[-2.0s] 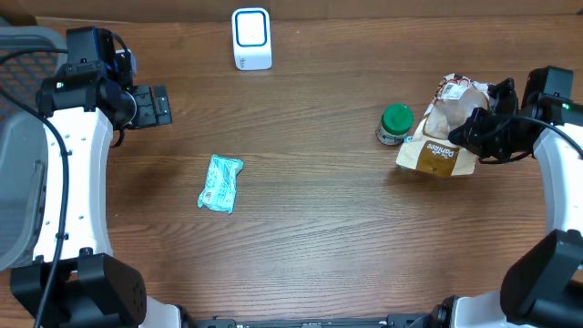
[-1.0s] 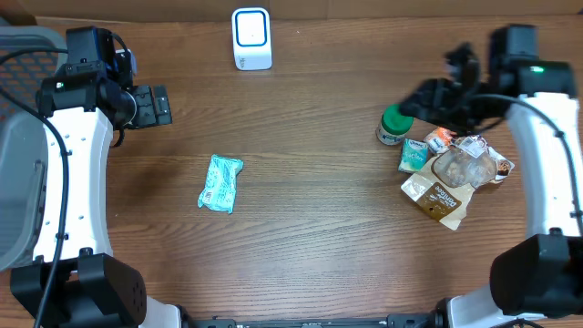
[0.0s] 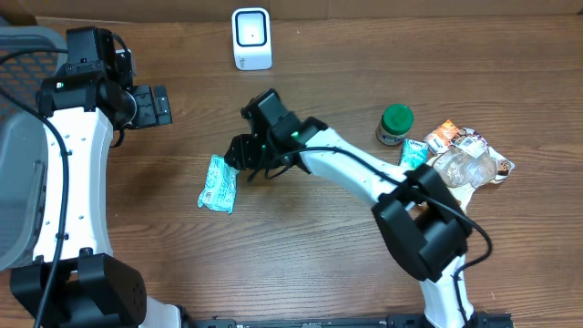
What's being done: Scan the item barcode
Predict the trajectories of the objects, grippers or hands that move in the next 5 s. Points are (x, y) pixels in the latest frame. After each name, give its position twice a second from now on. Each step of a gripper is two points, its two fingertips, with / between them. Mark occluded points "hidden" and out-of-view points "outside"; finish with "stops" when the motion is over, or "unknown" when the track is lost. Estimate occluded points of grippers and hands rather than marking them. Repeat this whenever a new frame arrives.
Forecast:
teal wipes packet: (220, 183) (222, 185) (241, 186) (251, 188) (252, 187) (261, 172) (271, 158) (275, 157) (276, 163) stops
robot's right gripper: (230, 160)/(248, 159) (232, 174)/(242, 173) (257, 176)/(257, 176) (256, 182)/(287, 163) (252, 159)/(270, 138) (255, 171)/(259, 166) (281, 153)/(281, 153) (277, 153)/(298, 156) (322, 136)/(341, 137) (302, 141)/(318, 136) (292, 158)/(302, 155)

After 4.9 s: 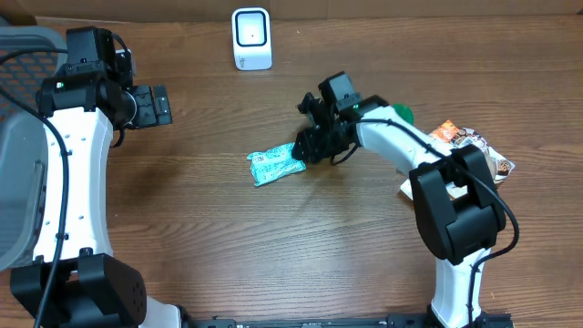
teal wipes packet: (276, 163) (276, 164) (273, 166) (269, 170) (276, 162) (283, 138) (282, 82) (282, 27) hidden (261, 7) (264, 13)
robot's right gripper: (295, 156)/(307, 152) (288, 162)/(298, 162) (284, 166)/(290, 167) (281, 175)/(282, 175) (289, 167)/(289, 167) (299, 142)/(300, 142) (323, 150)/(323, 150) (314, 39)/(314, 39) outside (271, 6)/(271, 6) (269, 10)/(269, 10)

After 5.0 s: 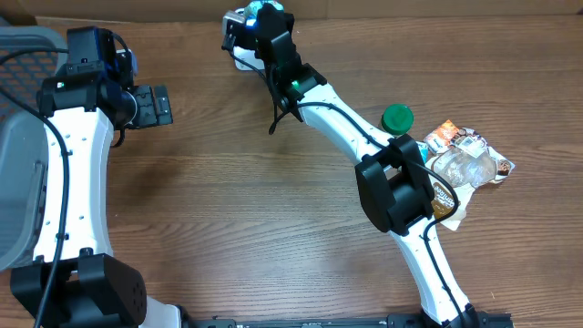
teal wipes packet: (264, 13) (258, 13) (252, 13) (288, 61) (350, 137) (397, 141) (409, 145) (399, 150) (393, 153) stops
robot's right gripper: (269, 10)/(269, 10) (260, 14)/(260, 14) (268, 17)/(268, 17) (333, 79)/(333, 79) (364, 140)/(364, 139) (419, 143)/(421, 143) (418, 143)/(445, 146) (405, 133)/(447, 135) (407, 190)/(460, 177) (409, 177)/(465, 164) (420, 164)/(476, 155)

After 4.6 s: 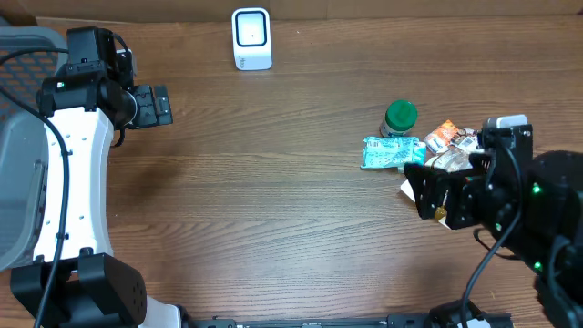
robot's left gripper: (117, 119)/(166, 110) (117, 119)/(166, 110) (117, 119)/(165, 110) (117, 119)/(166, 110) (117, 119)/(166, 110) (117, 119)/(166, 110) (117, 119)/(165, 110) (117, 119)/(165, 110) (119, 108)/(172, 102) (104, 117)/(165, 113) (114, 151)/(173, 147)
robot's right gripper: (409, 169)/(465, 157) (419, 168)/(473, 159) (411, 186)/(460, 177) (402, 187)/(449, 179) (398, 188)/(444, 180) stops

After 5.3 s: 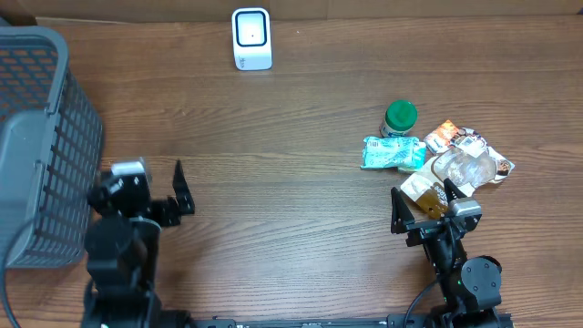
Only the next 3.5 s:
robot's left gripper: (124, 170)/(179, 165) (131, 181)/(184, 176) (141, 184)/(195, 186) (151, 190)/(202, 193) stops

